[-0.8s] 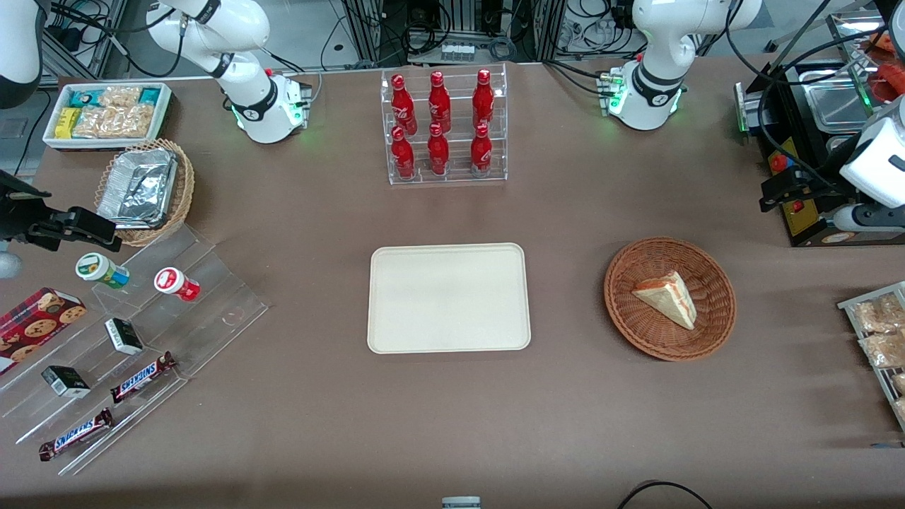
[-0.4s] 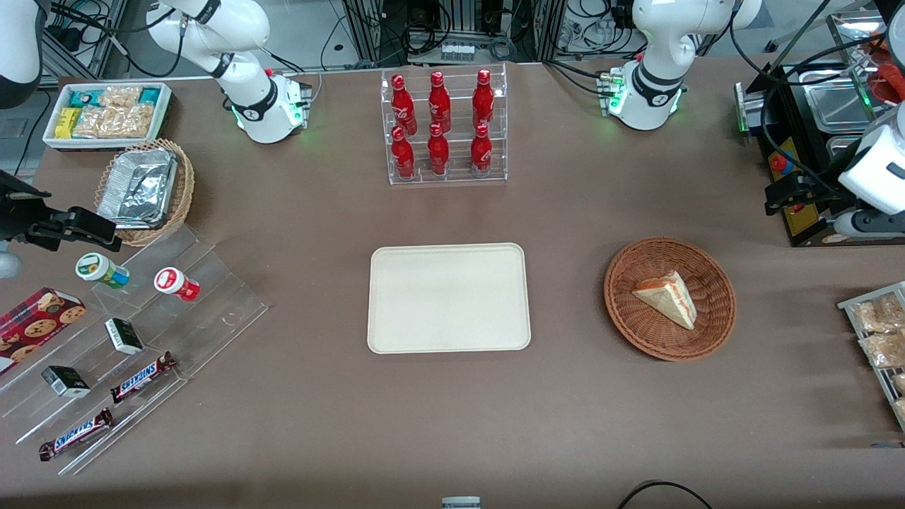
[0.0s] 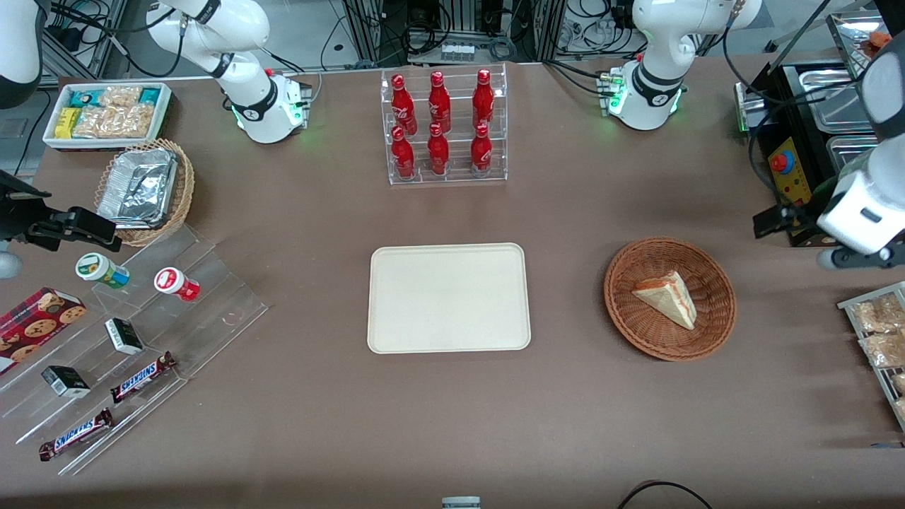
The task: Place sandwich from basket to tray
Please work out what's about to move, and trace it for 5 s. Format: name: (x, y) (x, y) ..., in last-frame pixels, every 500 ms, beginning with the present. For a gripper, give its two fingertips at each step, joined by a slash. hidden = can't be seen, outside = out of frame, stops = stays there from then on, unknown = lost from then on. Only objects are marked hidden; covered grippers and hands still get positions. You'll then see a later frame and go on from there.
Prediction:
triangular sandwich: (669, 298) (669, 298) (669, 298) (669, 298) (669, 298) (657, 294) (633, 284) (579, 283) (493, 289) (461, 288) (454, 288)
gripper: (757, 235)/(812, 230) (708, 277)/(748, 257) (678, 295)/(705, 269) (668, 299)/(691, 272) (661, 300)/(683, 275) (666, 295)/(674, 286) (661, 269)/(666, 265) (570, 267)/(577, 264) (485, 271)/(492, 270) (455, 273)/(461, 273) (446, 276)/(459, 276)

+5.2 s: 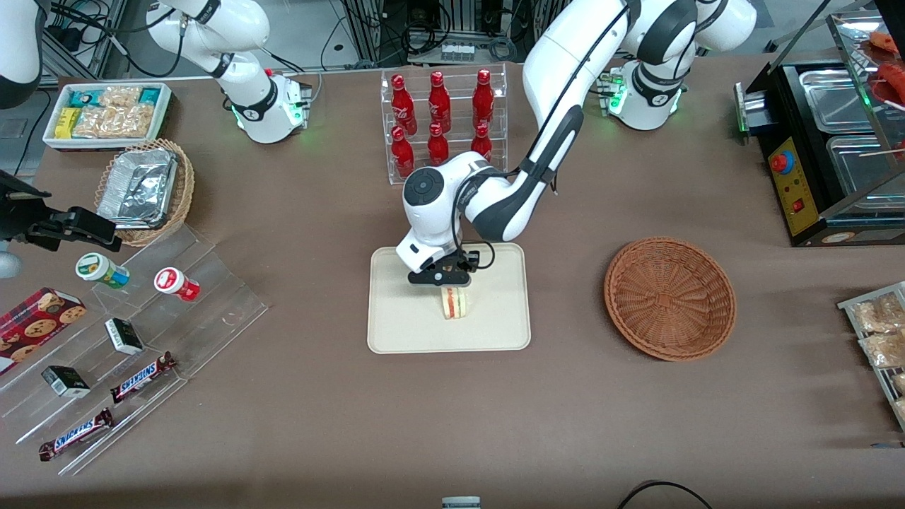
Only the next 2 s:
gripper: (442, 276)/(464, 276) (443, 275)/(483, 272) (503, 270)/(548, 257) (611, 261)/(661, 247) (698, 229)/(752, 220)

